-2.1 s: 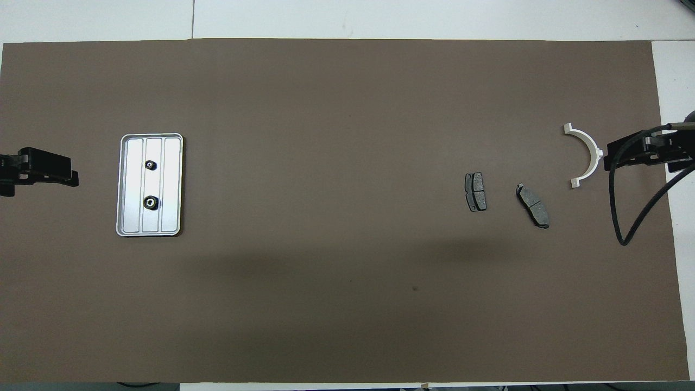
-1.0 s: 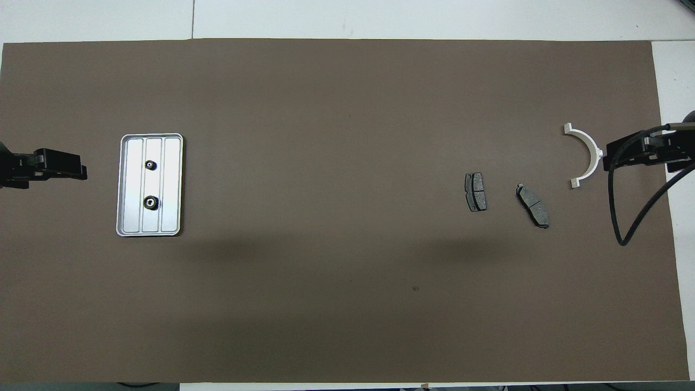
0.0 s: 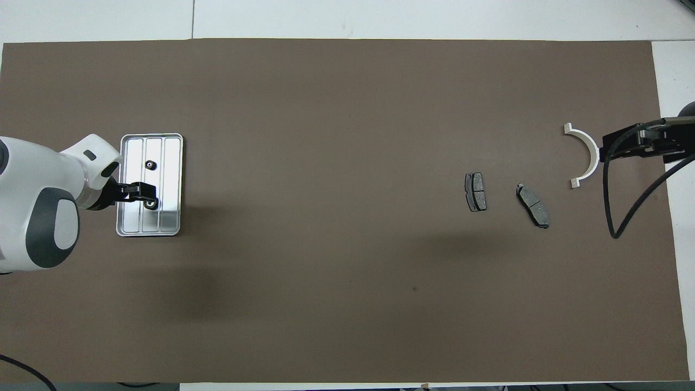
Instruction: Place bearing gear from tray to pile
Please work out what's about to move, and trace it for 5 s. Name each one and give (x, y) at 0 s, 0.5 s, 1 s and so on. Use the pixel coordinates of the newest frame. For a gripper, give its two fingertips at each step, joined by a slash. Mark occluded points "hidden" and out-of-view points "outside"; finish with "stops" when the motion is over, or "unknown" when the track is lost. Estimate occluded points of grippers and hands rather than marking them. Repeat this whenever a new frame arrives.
larger black bearing gear: (151, 202) (151, 202) (151, 202) (151, 202) (151, 201) (175, 184) hidden hidden hidden hidden hidden
robot's left gripper: (147, 195)/(110, 198) (156, 195)/(124, 198) (158, 197)/(130, 199) (158, 198)/(133, 200) (153, 198)/(139, 199) (174, 177)/(160, 180) (281, 168)/(267, 176) (333, 178)/(321, 185) (335, 183)/(323, 190) (343, 192)/(331, 199) (345, 188)/(324, 200)
robot's right gripper: (665, 156)/(605, 155) (661, 158)/(602, 157) (661, 159)/(602, 158) (660, 164)/(601, 163) (658, 165)/(600, 164) (652, 166)/(594, 165) (626, 161)/(570, 161) (589, 159)/(536, 157) (585, 157)/(533, 154) (574, 156)/(522, 151) (562, 154)/(511, 147)

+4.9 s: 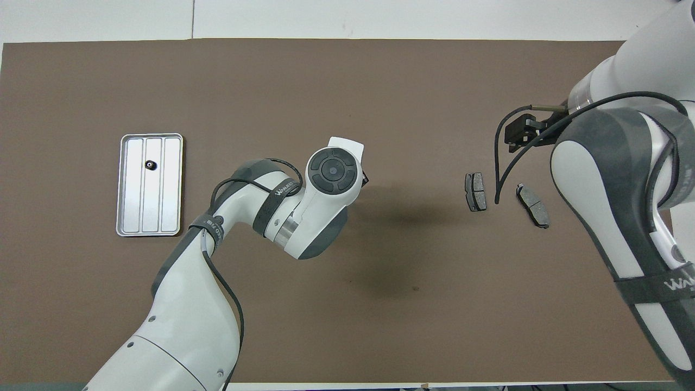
robot's left gripper: (344, 190)/(327, 200) (316, 166)/(281, 186) (214, 161)/(172, 171) (155, 159)/(121, 162) (149, 159)/(124, 162) (147, 157)/(122, 160) (152, 158)/(132, 160) (154, 159)/(134, 162) (154, 160)/(140, 162) (153, 161)/(144, 162) (150, 152)/(141, 155)
robot's right gripper: (564, 154)/(513, 147) (522, 155)/(474, 144) (443, 171)/(400, 157) (387, 181)/(349, 164) (366, 186)/(331, 168) (359, 188)/(326, 172) (355, 194)/(321, 179) (352, 199)/(318, 184) (353, 198)/(323, 185) (348, 202)/(320, 191) (347, 198)/(329, 193)

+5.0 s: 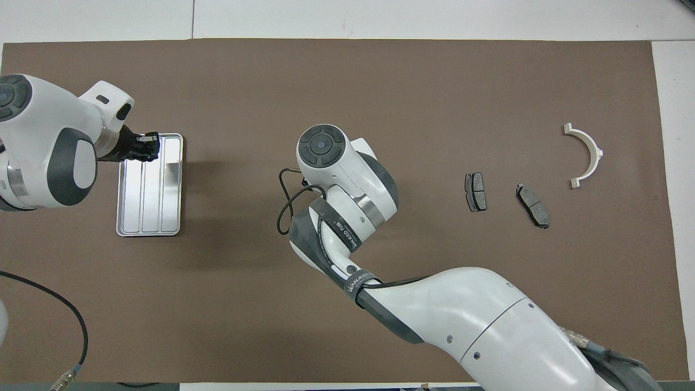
smaller black bearing gear: (150, 155) (166, 159) (209, 160) (269, 164) hidden hidden hidden hidden hidden (331, 194) hidden
robot's left gripper: (150, 152)/(141, 155) (165, 154)/(155, 157) (198, 152)/(188, 156) (298, 169)/(289, 175) (331, 185)/(323, 190) (334, 190)/(326, 195) (333, 188)/(325, 193) (332, 187)/(325, 193) (336, 183)/(311, 199) (235, 149)/(195, 175) (99, 188)/(42, 210)
robot's right gripper: (347, 198)/(328, 193) (348, 194)/(335, 192) (398, 169)/(384, 168) (451, 147)/(437, 147) (482, 133)/(468, 135) (498, 123)/(484, 126) (495, 125)/(481, 127) (498, 124)/(480, 126) (503, 123)/(465, 128) (451, 141)/(412, 136) (404, 165)/(366, 156)

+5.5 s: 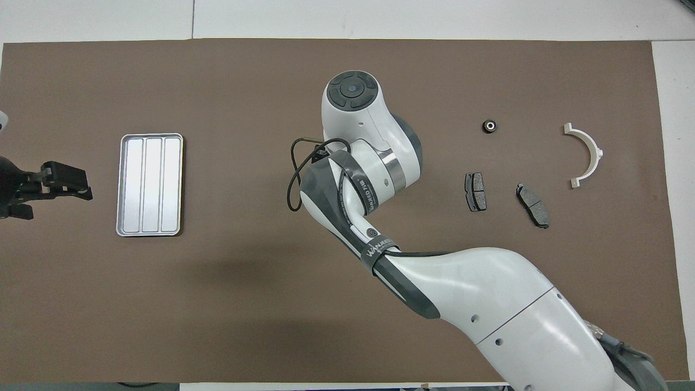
robot's left gripper: (82, 193)/(25, 211) (91, 179)/(37, 197) (89, 186)/(35, 201) (89, 190)/(35, 205) (90, 188)/(35, 203) (81, 181)/(24, 196) stops
robot's right gripper: (367, 180)/(329, 171) (353, 183)/(316, 175) (353, 188)/(317, 180) (348, 192)/(316, 184) (343, 194)/(314, 187) (336, 194)/(317, 189) (333, 194)/(321, 192) (347, 183)/(335, 181) (437, 124)/(424, 123) (532, 99)/(519, 102) (538, 110)/(526, 112)

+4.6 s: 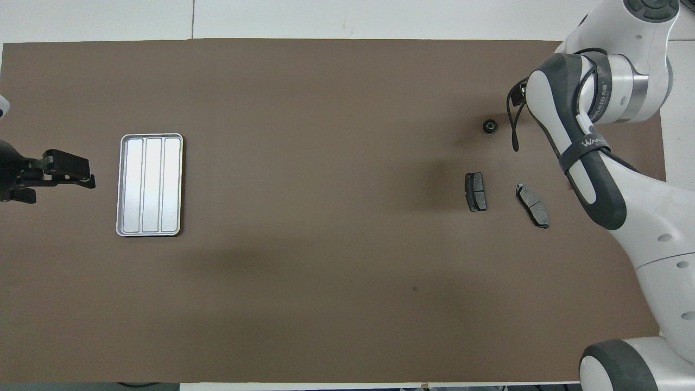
robot's left gripper: (85, 181)/(28, 195) (87, 181)/(30, 195) (86, 180)/(29, 195) (87, 176)/(30, 191) (92, 174)/(36, 187) stops
robot's right gripper: (539, 100)/(526, 103) (536, 110)/(525, 112) (532, 111)/(521, 113) (537, 109)/(517, 114) (550, 105)/(514, 113) (620, 90)/(571, 101) outside/(638, 166) (682, 178)/(624, 190) (668, 174)/(609, 183) (665, 176)/(607, 183) (664, 166)/(606, 173)

